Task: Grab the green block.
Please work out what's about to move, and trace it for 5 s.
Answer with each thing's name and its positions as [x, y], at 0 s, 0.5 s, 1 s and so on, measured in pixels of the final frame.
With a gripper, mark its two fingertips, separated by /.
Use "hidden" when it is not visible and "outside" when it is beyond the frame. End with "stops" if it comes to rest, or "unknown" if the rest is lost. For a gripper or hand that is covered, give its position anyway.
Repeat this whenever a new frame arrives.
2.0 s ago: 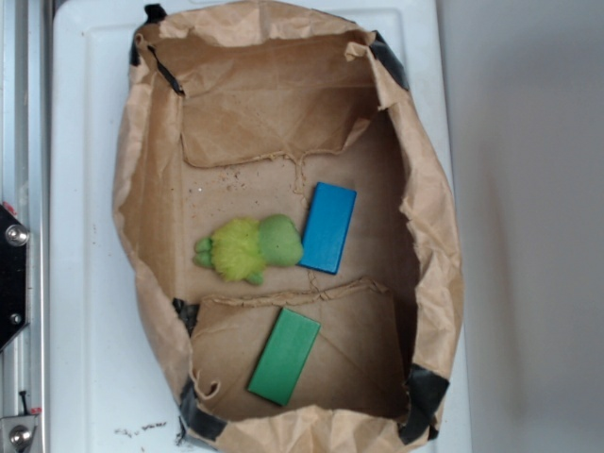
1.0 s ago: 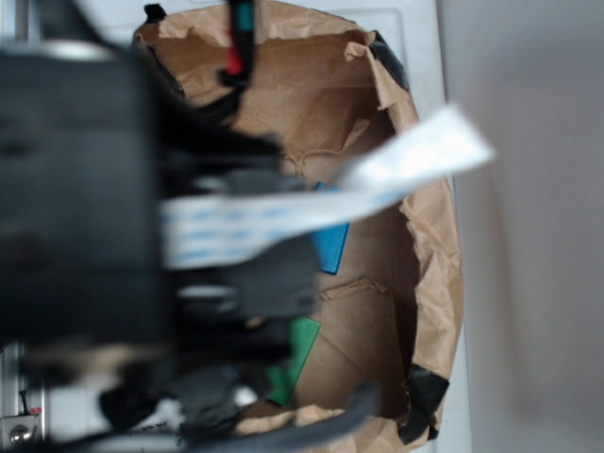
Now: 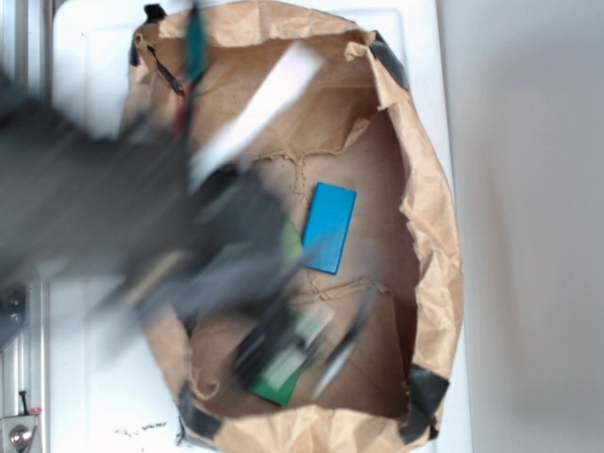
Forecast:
black robot gripper: [236, 260]/[288, 354] [215, 288]/[264, 391] [215, 288]/[264, 391] [248, 284]/[300, 372] [241, 281]/[293, 357] [239, 289]/[297, 357] [238, 297]/[302, 357] [274, 308]/[338, 358] [269, 311]/[330, 361] [249, 311]/[306, 365] [255, 319]/[310, 371]

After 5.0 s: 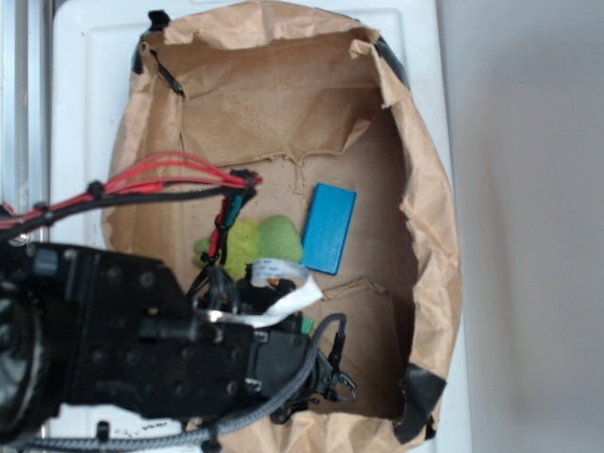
green block: [281, 354] [281, 354] [281, 354] [281, 354] [281, 354] [281, 354] hidden hidden hidden [296, 336] [284, 265]
blue block: [327, 228] [327, 228] [327, 228] [327, 228] [327, 228] [327, 228] [327, 230] [327, 231] [327, 231] [327, 231] [335, 200]
green plush toy: [249, 247] [249, 247] [249, 247] [249, 247] [249, 247] [249, 247] [250, 250] [251, 252] [251, 252] [249, 250] [255, 191]
black robot gripper: [255, 319]/[310, 371] [255, 321]/[312, 373] [255, 322]/[315, 374] [255, 323]/[316, 375] [255, 327]/[315, 377] [255, 328]/[314, 378] [276, 334]/[327, 379] [297, 340]/[338, 372] [292, 340]/[331, 369] [281, 325]/[319, 353] [266, 249]/[303, 281]

